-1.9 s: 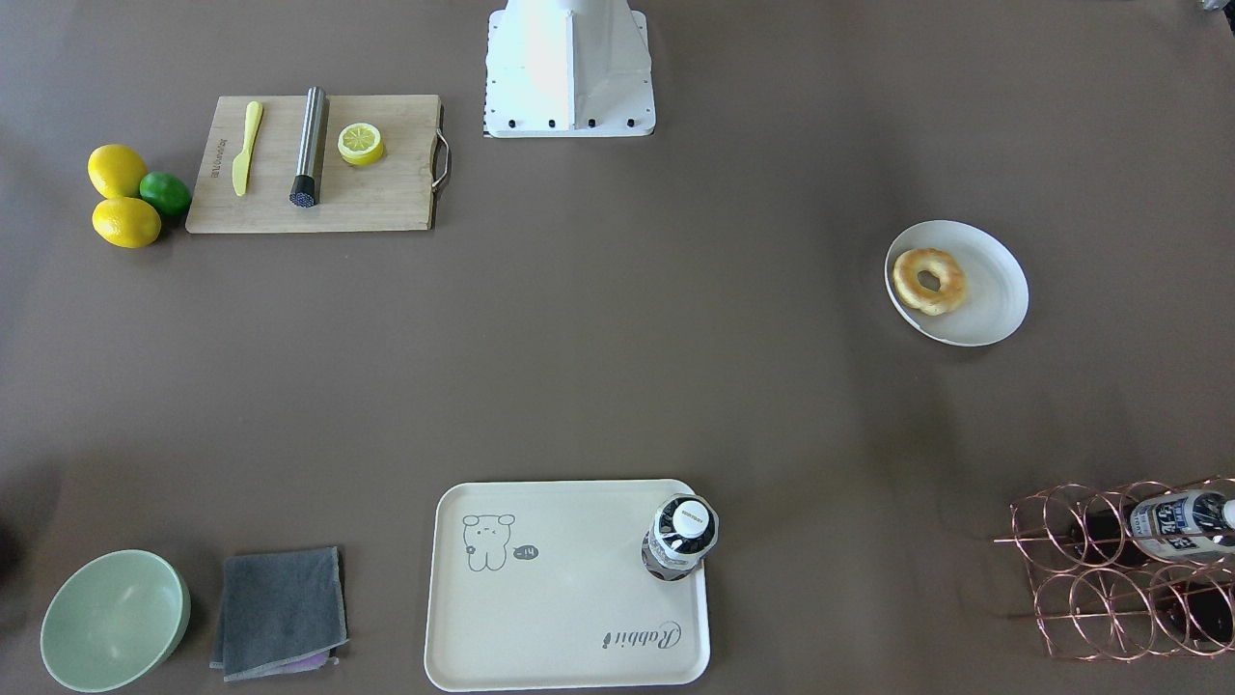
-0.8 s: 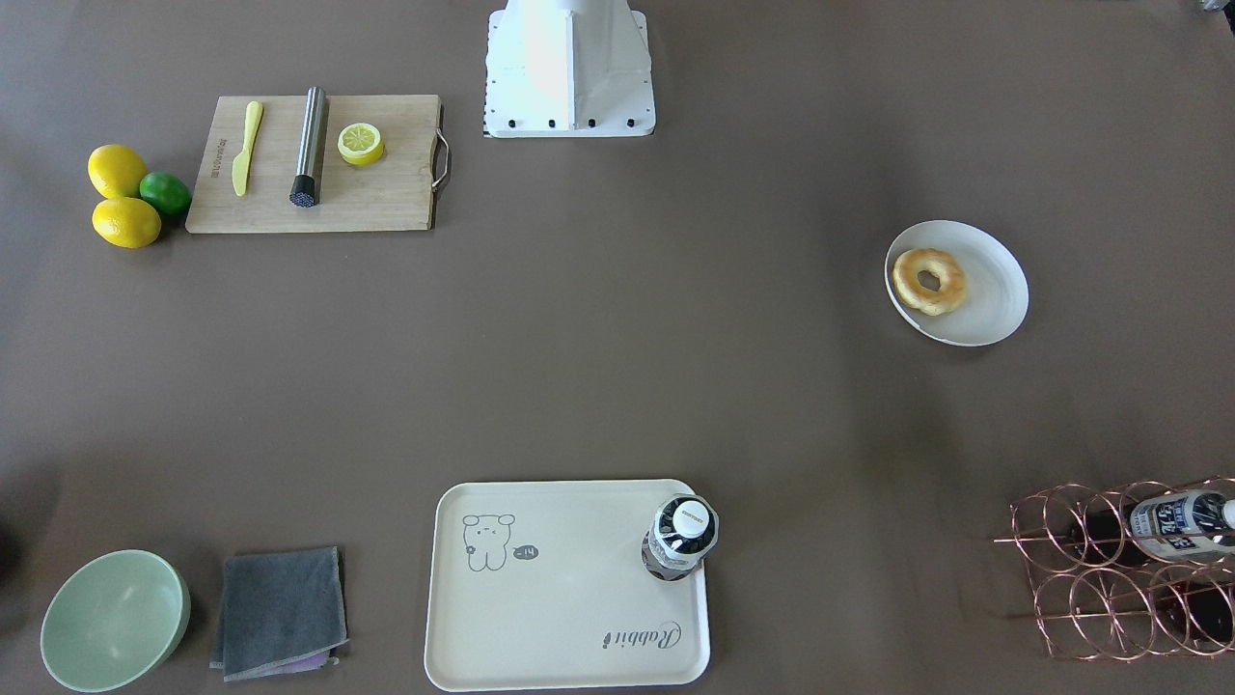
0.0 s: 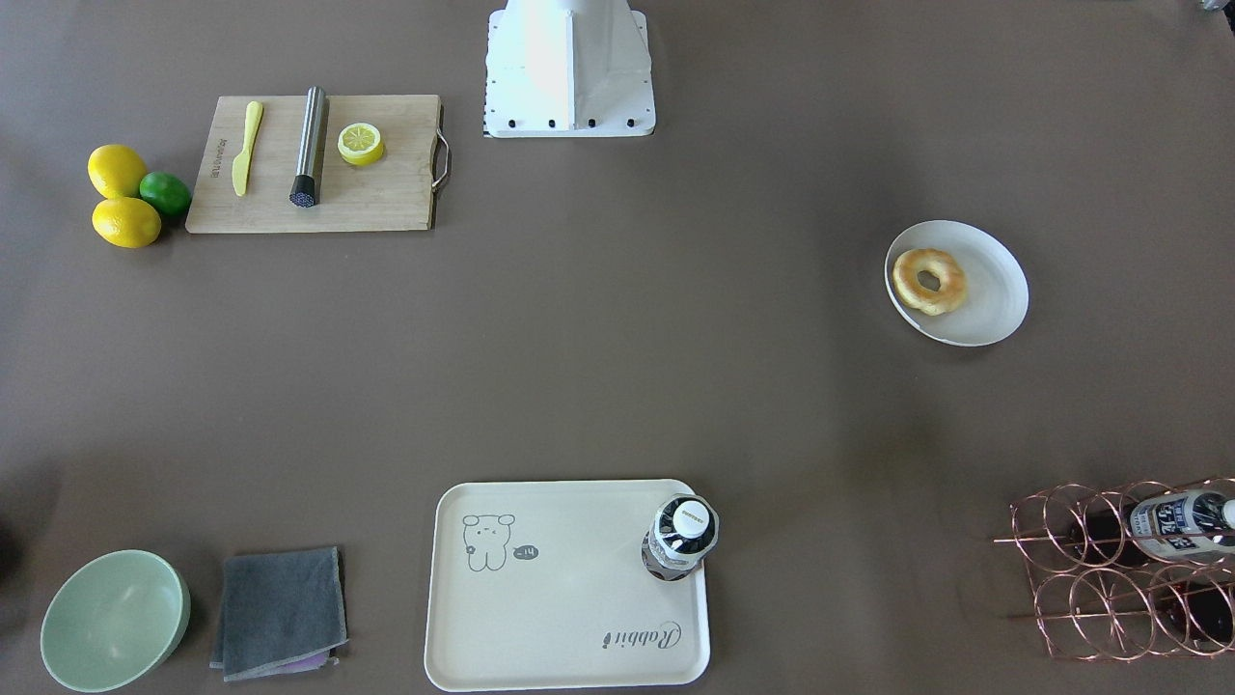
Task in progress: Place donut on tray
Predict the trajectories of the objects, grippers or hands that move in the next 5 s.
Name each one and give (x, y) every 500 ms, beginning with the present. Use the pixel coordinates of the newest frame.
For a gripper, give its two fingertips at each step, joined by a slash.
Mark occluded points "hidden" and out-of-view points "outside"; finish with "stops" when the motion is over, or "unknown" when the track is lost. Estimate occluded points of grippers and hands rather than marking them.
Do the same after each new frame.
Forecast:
golden ring donut: (930, 282) (930, 282) (930, 282) (929, 282) (926, 281) (904, 280) (858, 281) (761, 297) (621, 302) (509, 294) (459, 300)
round white plate: (957, 284) (957, 284) (957, 284) (956, 283) (953, 282) (932, 281) (887, 280) (787, 291) (643, 290) (527, 278) (475, 283)
robot's left gripper: outside outside (1179, 315)/(1116, 296) (1081, 321)/(1029, 301) (1036, 314)/(998, 297) (1005, 303)/(1003, 302) (971, 292)/(969, 291) (858, 312)/(856, 311) (715, 291)/(712, 291) (598, 266)/(595, 266) (543, 272)/(540, 272)
robot's right gripper: outside outside outside outside outside outside outside outside outside (47, 291)/outside (216, 284)/(171, 272)

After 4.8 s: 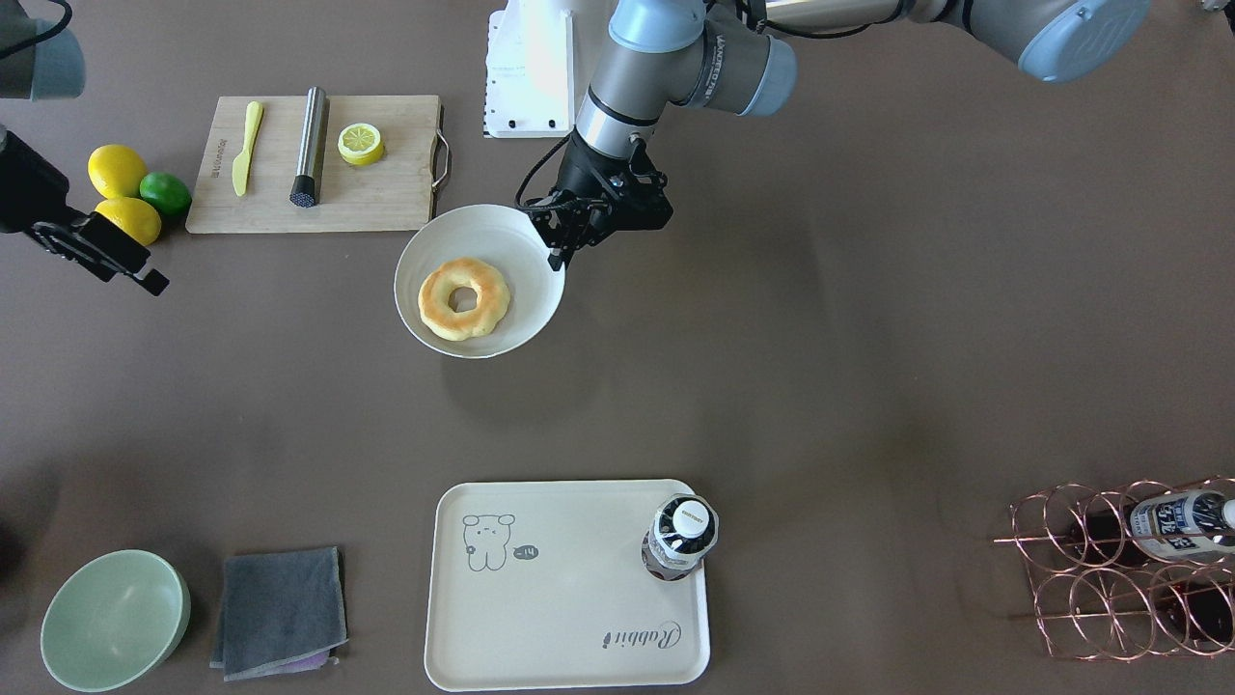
golden ring donut: (463, 299) (450, 302) (437, 305) (429, 307) (429, 306) (430, 305) (437, 299) (449, 288) (450, 287) (450, 365) (450, 480)
round white plate: (479, 282) (466, 284) (454, 286) (446, 287) (446, 287) (446, 286) (450, 281) (457, 272) (457, 273) (457, 352) (461, 468)
robot's left gripper: (557, 268)/(554, 269) (528, 271)/(526, 271) (524, 271)/(521, 271) (524, 271)/(521, 271) (525, 271)/(523, 271) (526, 270)/(523, 270) (526, 269)/(523, 269) (531, 264)/(527, 264) (615, 256)/(573, 249) (797, 264)/(730, 248) (960, 269)/(892, 248)
robot's right gripper: (164, 291)/(117, 279) (297, 252)/(254, 240) (387, 237)/(345, 215) (422, 223)/(381, 202) (426, 225)/(397, 209) (425, 233)/(405, 220) (422, 226)/(416, 221) (421, 219)/(419, 218) (420, 220)/(419, 219) (407, 263)/(405, 261) (436, 380)/(435, 378)

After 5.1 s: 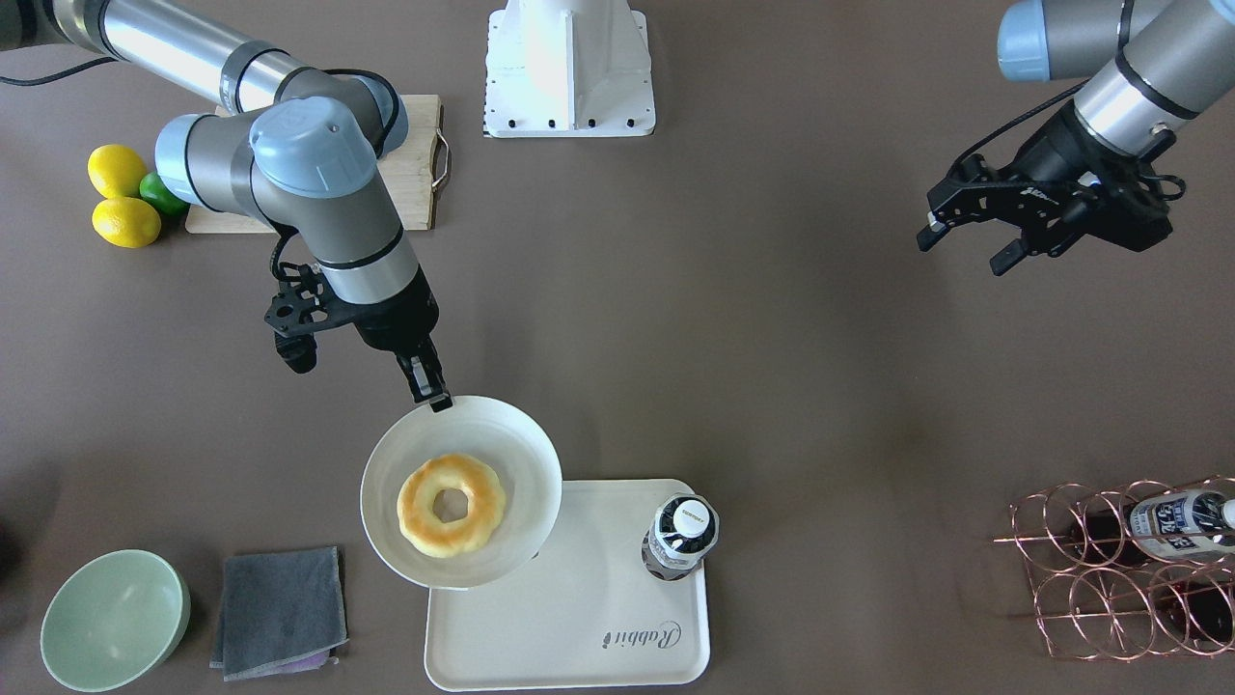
golden ring donut: (450, 504) (493, 597) (528, 601) stops
round white plate: (461, 492) (504, 584) (541, 589) stops
robot's left gripper: (987, 270)/(919, 247) (1070, 269)/(1003, 242) (1076, 267)/(1008, 239) (1075, 267)/(1008, 239) (1105, 271)/(1037, 240) outside/(1164, 269) outside outside outside outside outside
robot's right gripper: (444, 405)/(443, 403) (493, 493)/(492, 491) (531, 503)/(531, 500) (543, 499)/(525, 463) (454, 474)/(420, 418) (244, 411)/(200, 364) outside outside outside outside outside

